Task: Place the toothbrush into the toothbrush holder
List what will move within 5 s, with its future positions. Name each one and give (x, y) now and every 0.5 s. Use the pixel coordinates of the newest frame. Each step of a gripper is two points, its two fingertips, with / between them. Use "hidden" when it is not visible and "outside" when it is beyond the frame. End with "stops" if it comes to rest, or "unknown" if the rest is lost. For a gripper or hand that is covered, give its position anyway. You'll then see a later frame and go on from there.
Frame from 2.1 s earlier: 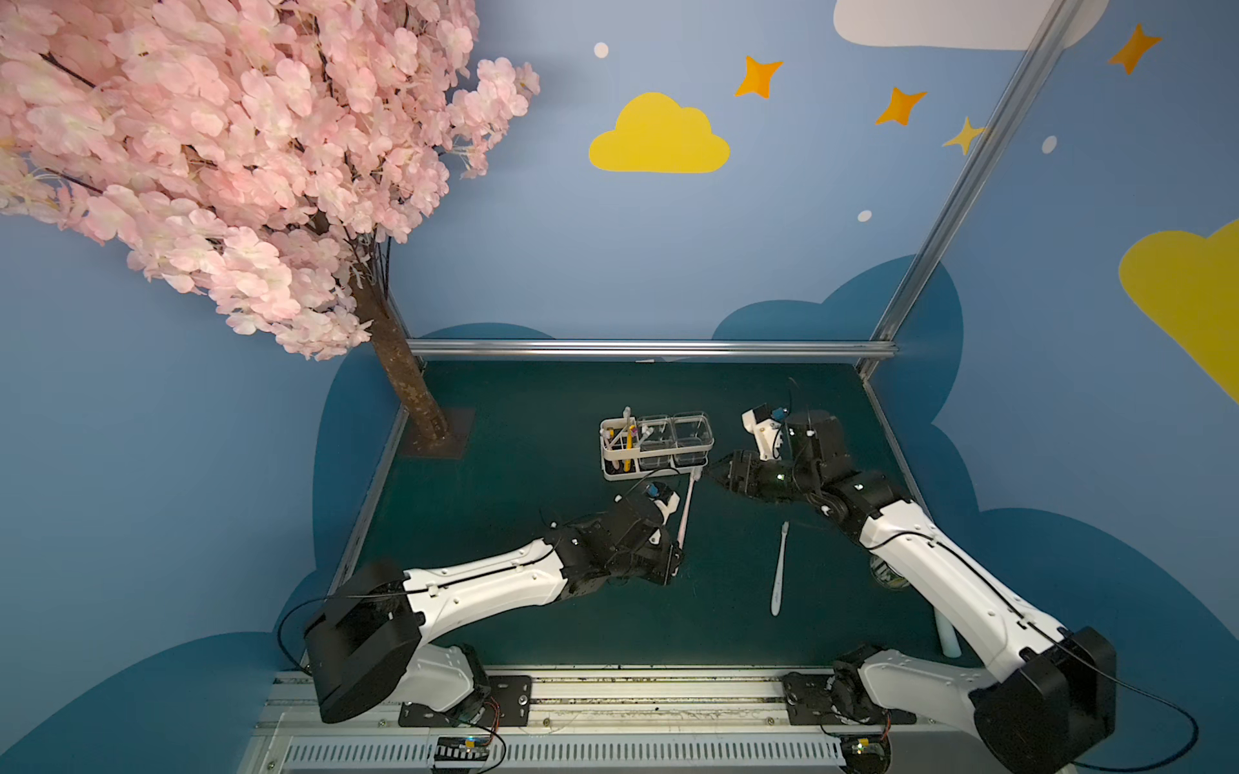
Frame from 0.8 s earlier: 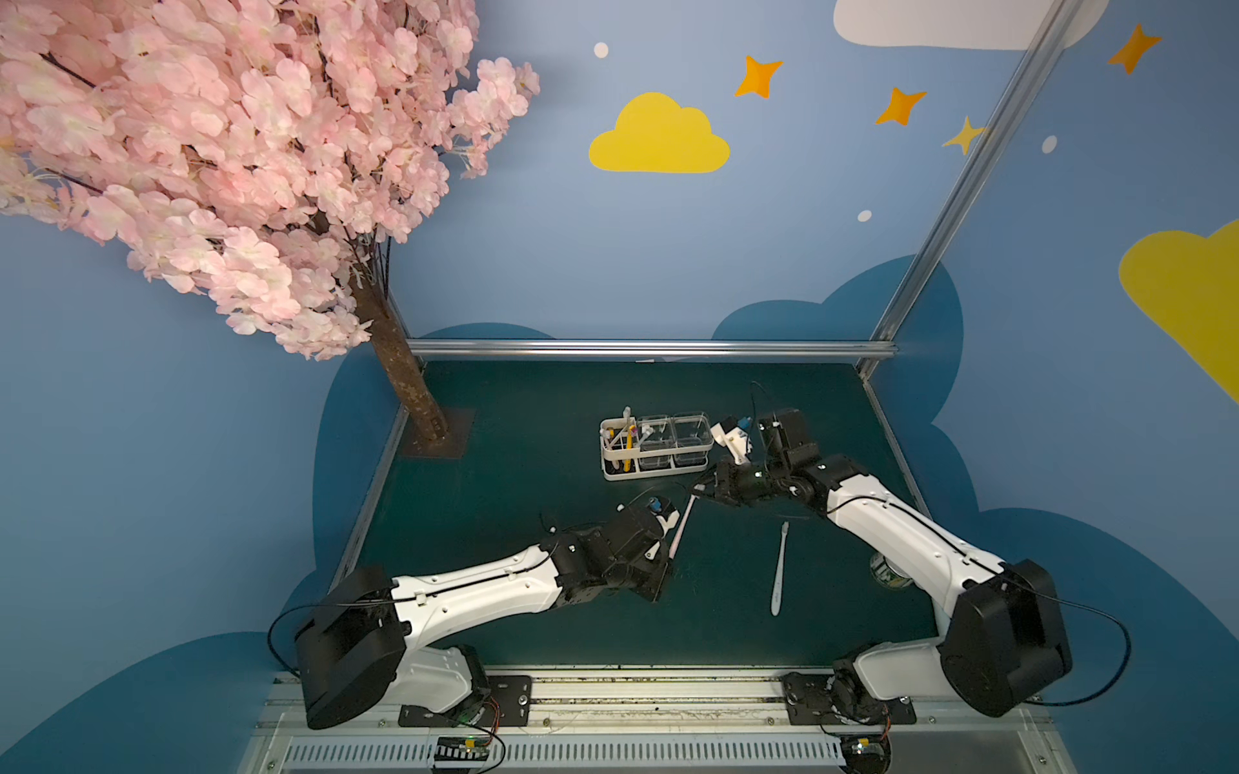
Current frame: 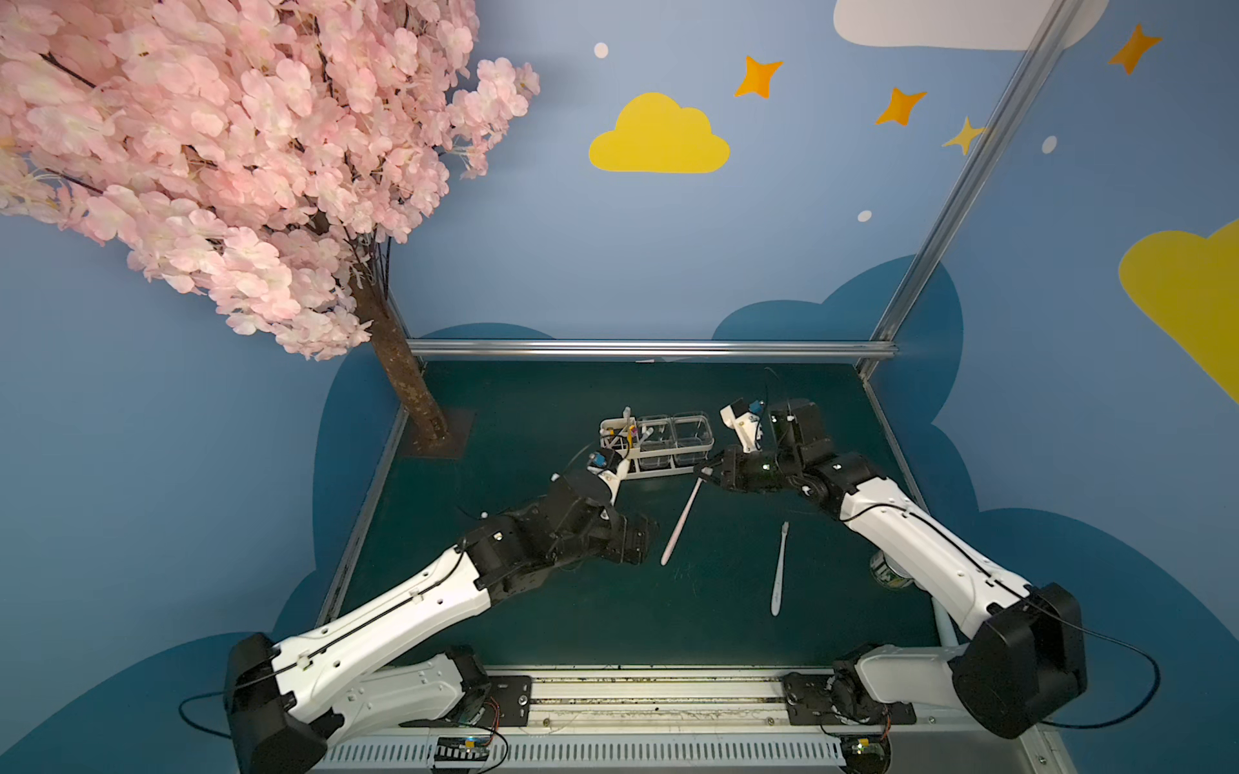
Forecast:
pale pink toothbrush: (681, 521) (657, 476) (633, 431) (614, 397) (614, 405) (614, 414) (614, 421) stops
left gripper: (647, 559)/(652, 522) (608, 536)/(607, 499) (569, 512)/(563, 475) (538, 493)/(526, 457) stops
right gripper: (695, 474)/(699, 468) (665, 434)/(669, 427) (636, 394)/(639, 387) (611, 364)/(615, 356) (609, 374)/(613, 367) (607, 385)/(611, 377) (605, 396)/(609, 388) (604, 408)/(608, 400) (604, 412)/(608, 404) (601, 417)/(607, 403) (605, 413)/(612, 392)

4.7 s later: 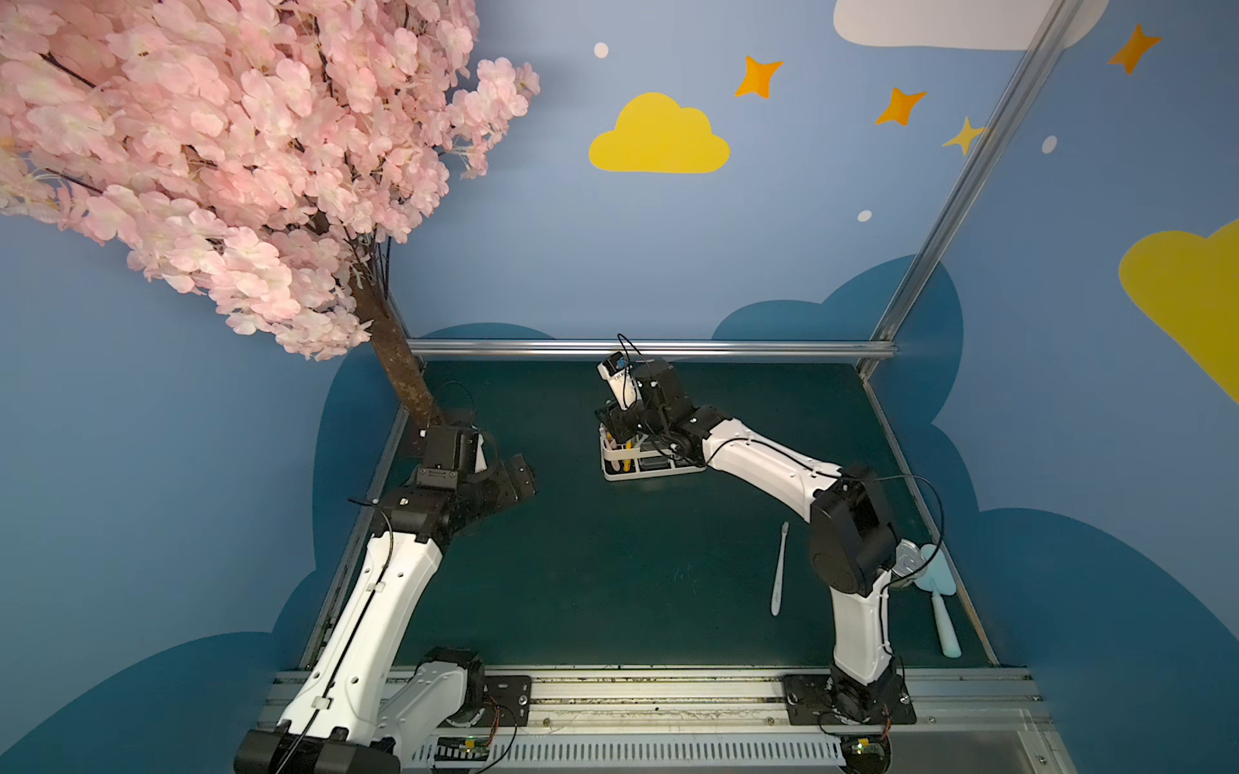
light blue toothbrush: (778, 571) (778, 571) (778, 571) (778, 571) (778, 571) (778, 571) (774, 569) (766, 557) (758, 544) (746, 508) (724, 472)
right gripper: (598, 420)/(606, 402) (610, 408)/(616, 385) (670, 461)/(676, 434) (731, 515)/(737, 483) (763, 542)/(769, 517) (767, 532)/(782, 522) (771, 530)/(780, 526) (765, 518)/(773, 513) (760, 506)/(766, 500) (748, 475)/(752, 468) (729, 442)/(732, 435)

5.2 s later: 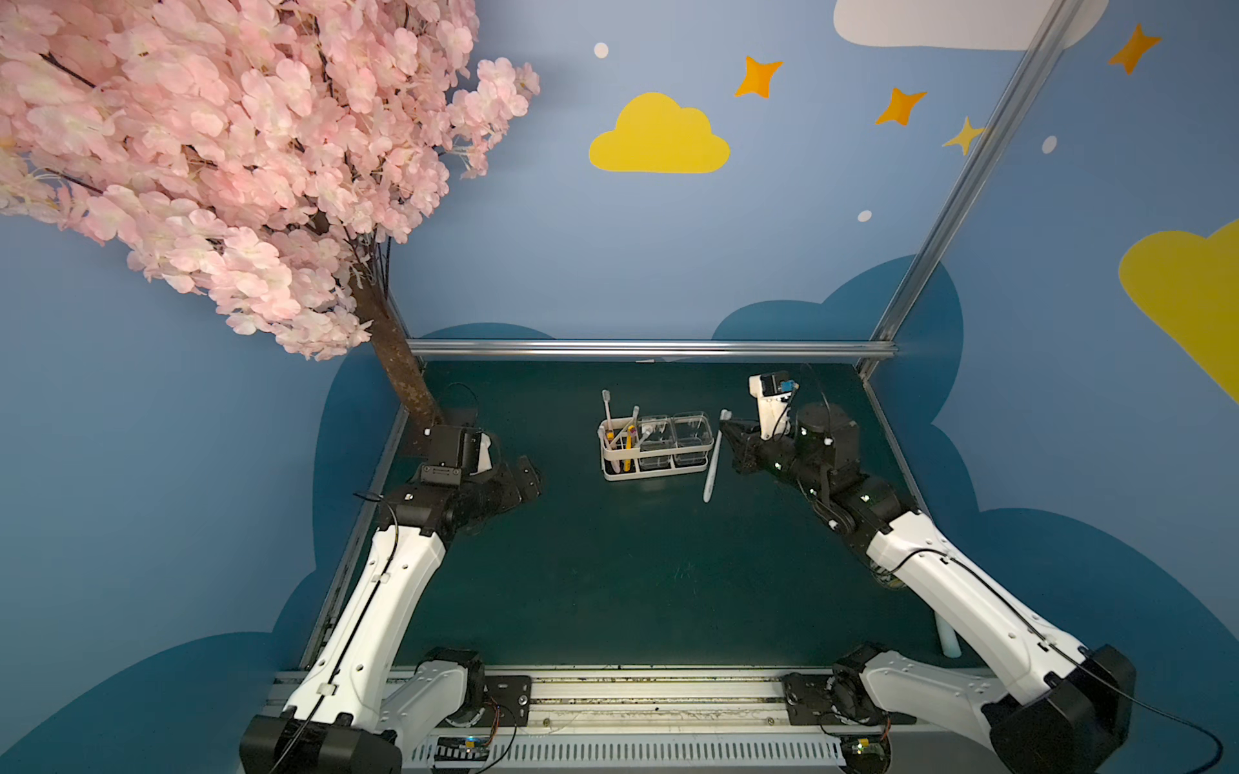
light blue toothbrush: (714, 459) (643, 399) (632, 399) (622, 399) (612, 399) (616, 414) (618, 422) (619, 430) (621, 436) (621, 437) (622, 446)
right gripper: (720, 430)/(724, 422) (647, 368)/(650, 360) (634, 368)/(638, 361) (622, 369)/(626, 362) (610, 370)/(614, 364) (610, 385)/(614, 379) (609, 393)/(613, 387) (608, 401)/(612, 395) (608, 407)/(612, 401) stops

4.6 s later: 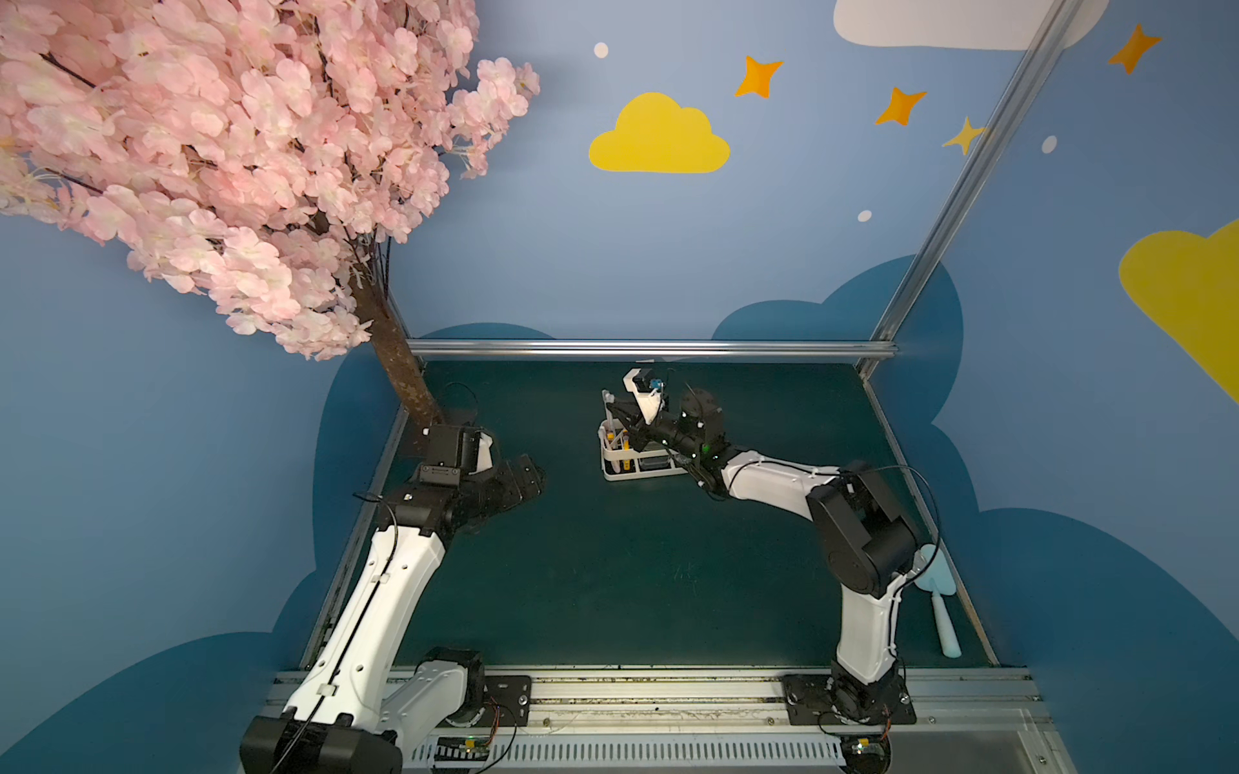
light blue toothbrush: (621, 437) (622, 449) (623, 460) stops
right gripper: (608, 410)/(612, 402) (609, 412)/(616, 400) (610, 413)/(620, 398) (626, 443)/(638, 423) (637, 487)/(648, 467) (635, 519)/(645, 499) (630, 511)/(641, 494) (629, 506)/(641, 491) (628, 500)/(639, 488) stops

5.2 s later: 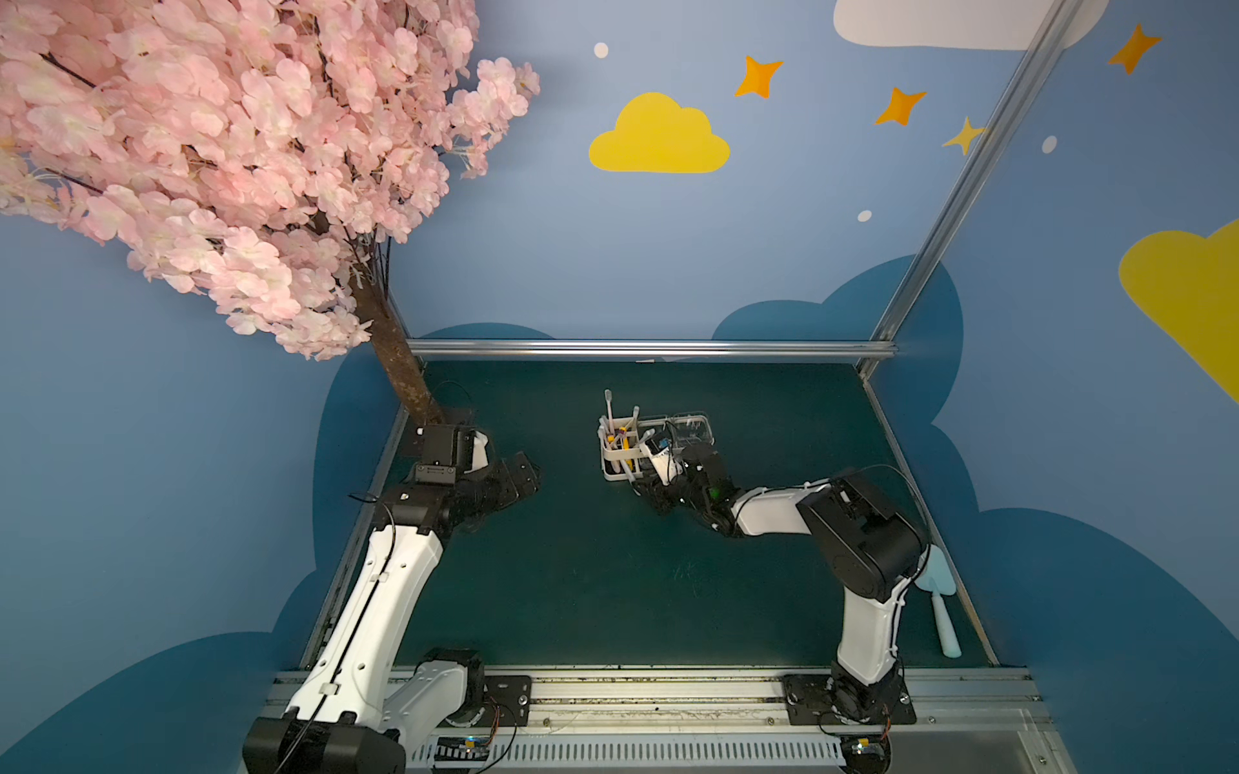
light blue toothbrush: (625, 461) (625, 461) (625, 462) (625, 462) (623, 460) (619, 457) (617, 450) (613, 440) (608, 441) stops

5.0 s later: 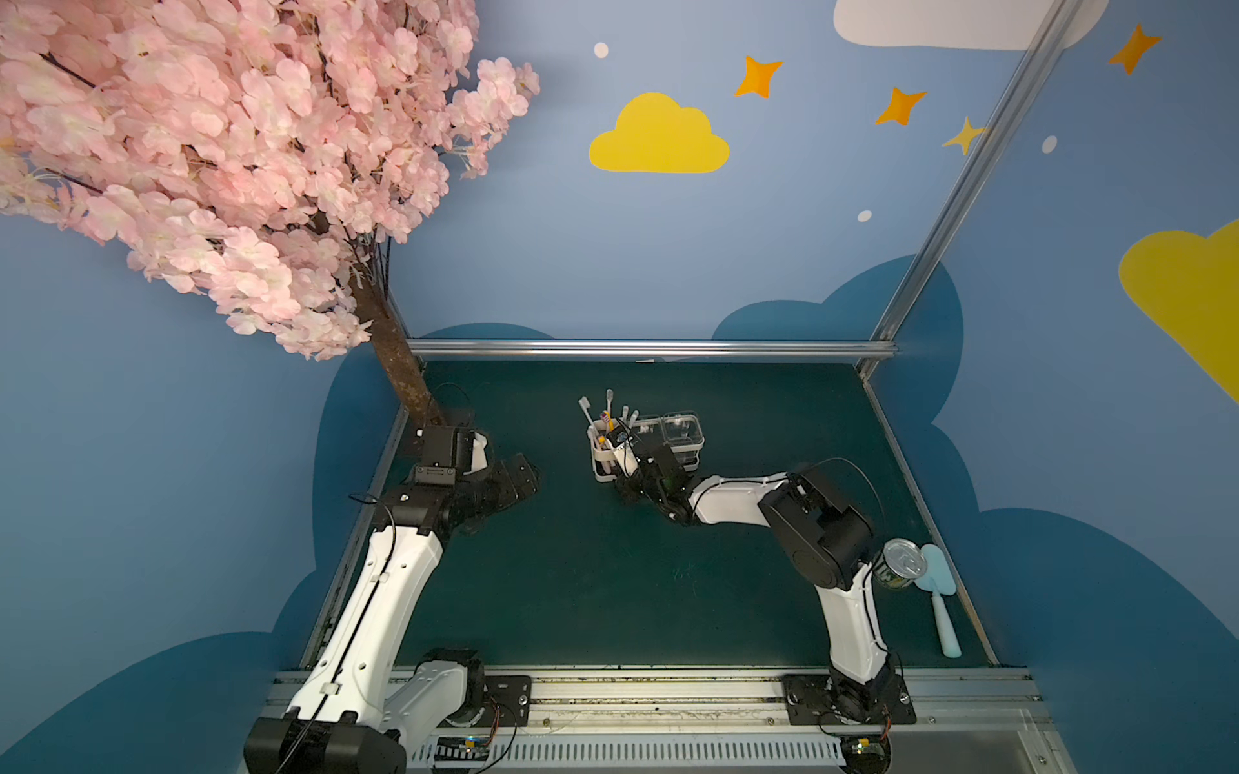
light blue toothbrush: (602, 443) (604, 437) (610, 468) (610, 468) (610, 468) (610, 469) (611, 469) (612, 470) (618, 482) (627, 497) (619, 526)
right gripper: (614, 484)/(621, 478) (608, 484)/(621, 474) (606, 488)/(621, 478) (613, 494)/(626, 483) (616, 494)/(626, 486) (619, 492)/(627, 486) (622, 494)/(630, 488) (625, 495)/(633, 490) (631, 507)/(639, 501) (641, 519)/(648, 513) (635, 544)/(643, 538)

